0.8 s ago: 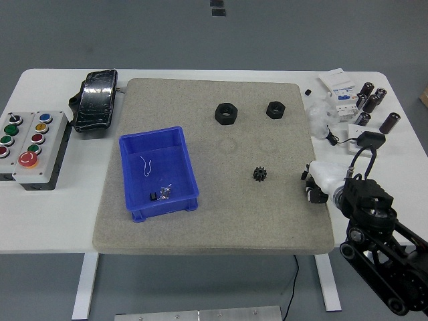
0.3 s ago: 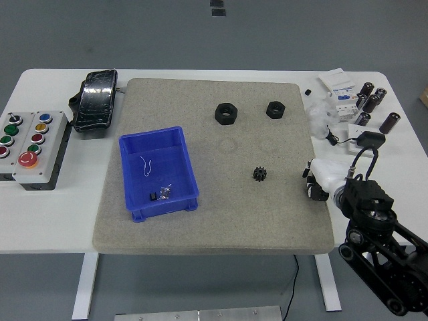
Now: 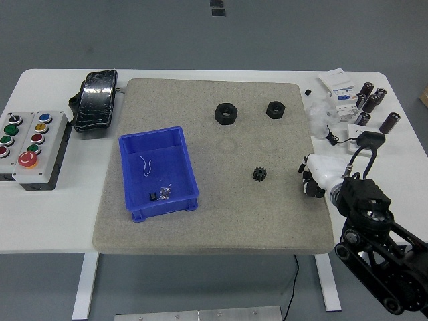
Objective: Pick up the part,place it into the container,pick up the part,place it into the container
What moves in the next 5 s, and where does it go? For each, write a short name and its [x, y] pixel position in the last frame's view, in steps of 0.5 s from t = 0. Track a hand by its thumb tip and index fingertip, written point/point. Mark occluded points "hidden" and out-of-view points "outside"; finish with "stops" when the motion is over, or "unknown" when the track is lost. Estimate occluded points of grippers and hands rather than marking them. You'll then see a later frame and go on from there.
large black gear: [309, 177] [287, 164] [242, 140] [194, 150] [174, 165] [167, 180] [166, 195] [163, 195] [164, 195] [164, 195] hidden
small black gear: [259, 174] [259, 174] [259, 174] hidden hidden [259, 174] hidden [259, 174] [259, 174] [249, 166] [199, 169]
white and black robot hand: [304, 181]/[300, 171] [283, 168]/[278, 158] [238, 146]/[232, 133] [188, 156]/[182, 142] [169, 167]/[162, 150] [171, 164]/[169, 144] [200, 154]/[207, 131] [246, 181]/[252, 161] [252, 185]/[254, 170] [246, 174]/[244, 162] [196, 179]/[191, 166]

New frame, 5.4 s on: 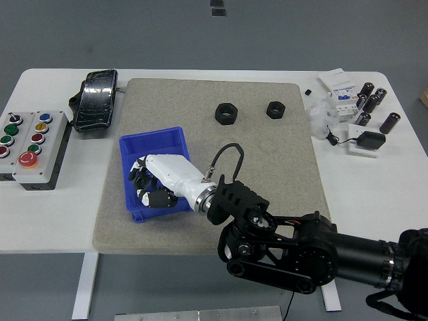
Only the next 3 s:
white and black robot hand: [139, 192]/[130, 179] [164, 162]/[160, 139] [204, 136]/[207, 110] [297, 131]/[301, 98] [365, 120]/[379, 85] [365, 116]/[379, 91] [369, 117]/[383, 93]

